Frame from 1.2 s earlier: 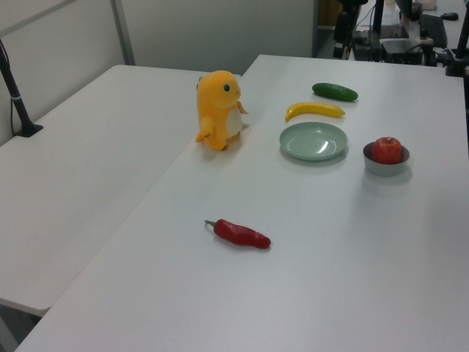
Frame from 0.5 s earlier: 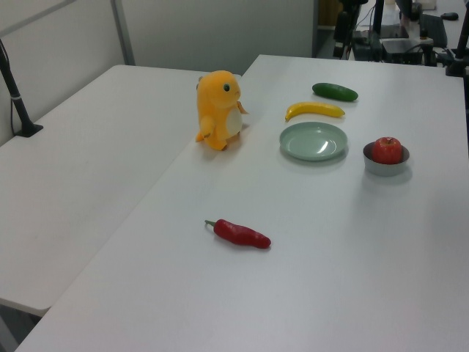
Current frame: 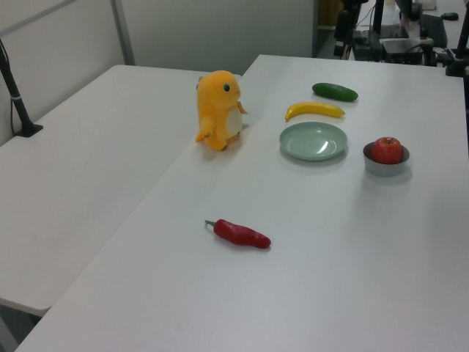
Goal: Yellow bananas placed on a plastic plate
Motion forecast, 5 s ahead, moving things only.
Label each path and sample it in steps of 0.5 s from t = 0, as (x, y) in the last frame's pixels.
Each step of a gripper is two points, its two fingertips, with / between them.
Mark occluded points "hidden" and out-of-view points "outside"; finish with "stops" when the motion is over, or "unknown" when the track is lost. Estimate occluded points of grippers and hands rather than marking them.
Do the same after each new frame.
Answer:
yellow banana: (314, 109) (314, 109) (314, 109) (314, 109) (314, 109) (314, 109) (314, 109) (314, 110) (314, 111) (311, 89) (312, 75)
gripper: (346, 45)/(339, 56) (341, 32)/(332, 43) (345, 39)/(337, 53) (341, 61)/(333, 77) (340, 82)/(333, 98) (335, 95)/(328, 111) (334, 101)/(327, 116) (333, 106)/(328, 117) (332, 110)/(330, 116) (329, 98)/(326, 103) (329, 67)/(326, 72)

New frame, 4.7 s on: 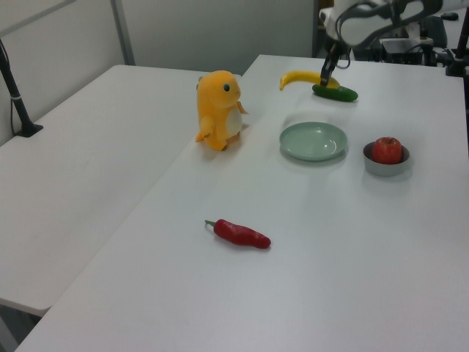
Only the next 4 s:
yellow banana: (309, 78) (314, 73) (318, 109) (315, 131) (314, 137) stops
gripper: (326, 80)/(324, 85) (333, 74)/(330, 79) (339, 110)/(336, 115) (337, 135)/(332, 140) (337, 134)/(331, 141) (341, 114)/(326, 129) (351, 62)/(334, 70) (362, 59)/(348, 67) (361, 56)/(353, 68)

